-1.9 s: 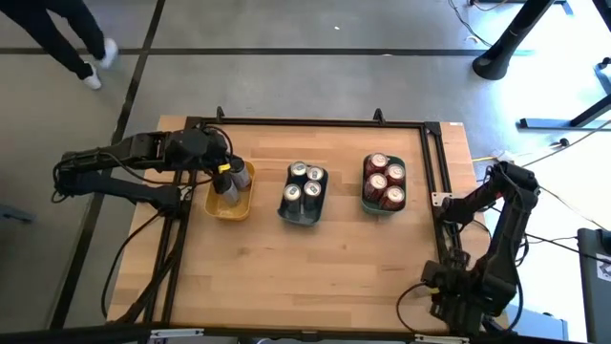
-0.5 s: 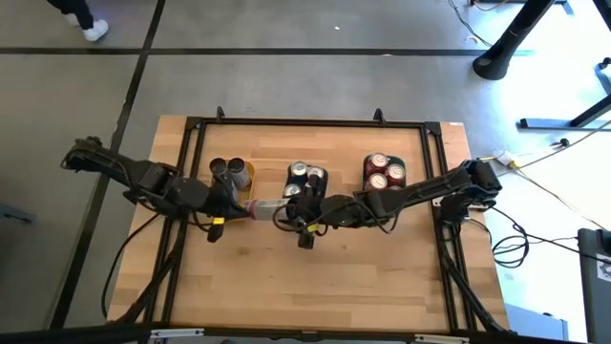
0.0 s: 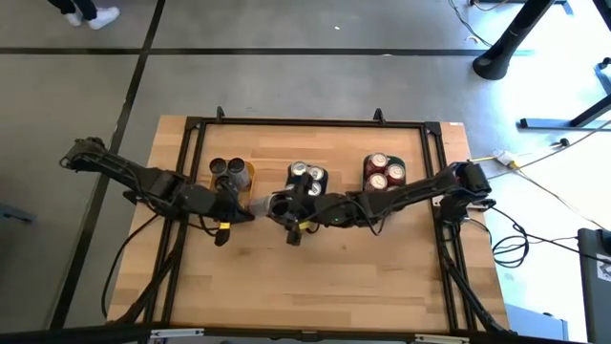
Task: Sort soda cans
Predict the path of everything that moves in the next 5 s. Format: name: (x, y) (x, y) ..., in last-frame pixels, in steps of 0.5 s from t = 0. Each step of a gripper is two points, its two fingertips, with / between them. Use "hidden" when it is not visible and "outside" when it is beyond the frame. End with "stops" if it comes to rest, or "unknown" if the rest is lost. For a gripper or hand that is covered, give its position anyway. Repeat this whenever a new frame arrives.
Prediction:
silver can with dark top: (264, 206) (255, 194) (253, 190) (251, 189) (248, 191) (246, 191) (244, 190) (242, 187) (239, 184) stops
robot's left gripper: (256, 216)/(256, 216) (226, 203)/(226, 203) (204, 204)/(204, 204) (204, 205)/(204, 205) (206, 204)/(206, 204) (208, 198)/(208, 198) (215, 198)/(215, 198) (223, 196)/(223, 196) (226, 193)/(226, 193) (227, 192)/(227, 193) (233, 195)/(233, 195)
robot's right gripper: (268, 214)/(272, 197) (259, 198)/(265, 182) (257, 190)/(263, 176) (254, 195)/(259, 181) (250, 197)/(256, 183) (250, 195)/(256, 181) (248, 194)/(254, 180) (247, 195)/(253, 181) (241, 193)/(247, 178) (236, 194)/(241, 177) (229, 193)/(234, 176)

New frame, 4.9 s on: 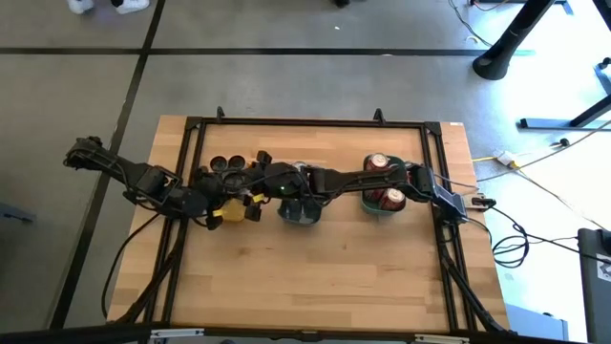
robot's left gripper: (233, 195)/(233, 195) (217, 187)/(217, 187) (216, 187)/(216, 187) (216, 187)/(216, 187) (216, 187)/(216, 187) (223, 183)/(223, 183) (215, 175)/(215, 175) (216, 176)/(216, 176) (220, 184)/(220, 184) (223, 210)/(223, 210) (231, 197)/(231, 197)
robot's right gripper: (228, 194)/(232, 177) (231, 193)/(236, 177) (232, 190)/(238, 176) (232, 195)/(239, 178) (236, 196)/(243, 175) (279, 205)/(281, 188) (326, 205)/(326, 204) (365, 208)/(365, 208) (376, 203)/(376, 202) (391, 203)/(390, 202) (386, 205)/(386, 204)

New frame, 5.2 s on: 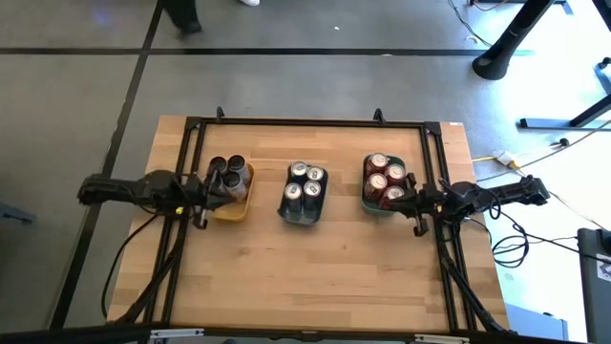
robot's right gripper: (385, 204)/(385, 204) (385, 208)/(385, 208) (384, 212)/(383, 211) (385, 212)/(385, 212) (391, 216)/(390, 215) (386, 219)/(386, 218) (382, 207)/(382, 207) stops

